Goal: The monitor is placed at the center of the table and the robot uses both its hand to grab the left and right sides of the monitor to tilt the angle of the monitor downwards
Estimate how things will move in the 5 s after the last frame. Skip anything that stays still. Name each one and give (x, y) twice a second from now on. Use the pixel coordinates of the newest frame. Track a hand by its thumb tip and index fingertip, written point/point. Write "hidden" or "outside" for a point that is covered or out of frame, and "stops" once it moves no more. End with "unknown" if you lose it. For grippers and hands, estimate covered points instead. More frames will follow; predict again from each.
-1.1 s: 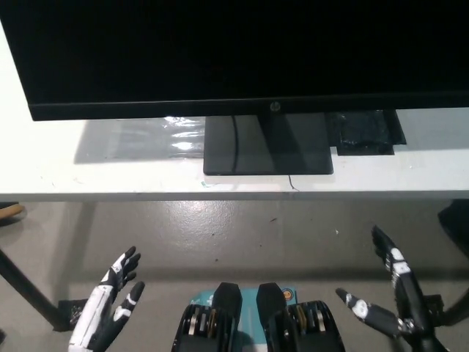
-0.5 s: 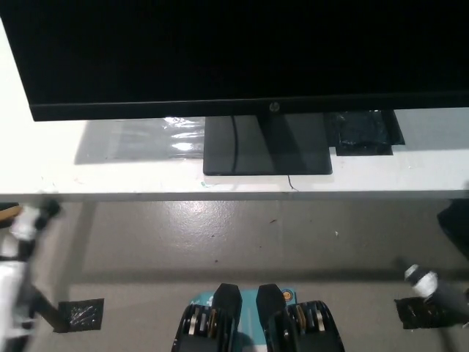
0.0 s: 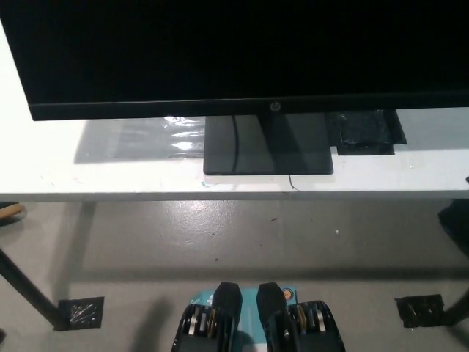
left robot hand: outside outside outside outside outside outside outside outside outside (21, 82)/(22, 56) (33, 63)/(34, 47)
right robot hand: (467, 179)/(468, 132) (466, 153)/(468, 110) outside outside outside outside outside outside outside outside outside

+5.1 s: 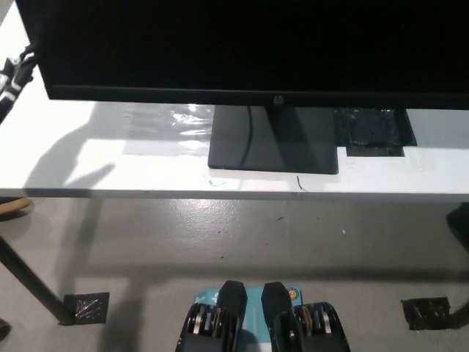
black HP monitor: (257, 59) (263, 55) (262, 52) (262, 51) (261, 50) (261, 50) (263, 52) (267, 55) stops
left robot hand: (34, 60)/(36, 46) (61, 55)/(49, 36) (75, 59)/(57, 35) (79, 59)/(59, 33) (81, 59)/(59, 30) (81, 59)/(60, 31) (90, 122)/(76, 92) (76, 229)/(80, 189) (93, 295)/(111, 238) (143, 296)/(155, 255) (157, 290)/(159, 263)
right robot hand: outside (452, 92)/(468, 66) (445, 87)/(468, 64) (441, 87)/(468, 64) (438, 87)/(468, 64) (438, 86)/(468, 64) (448, 116)/(468, 87) (454, 189)/(468, 143) (389, 264)/(428, 192) (312, 281)/(354, 209) (297, 277)/(331, 223)

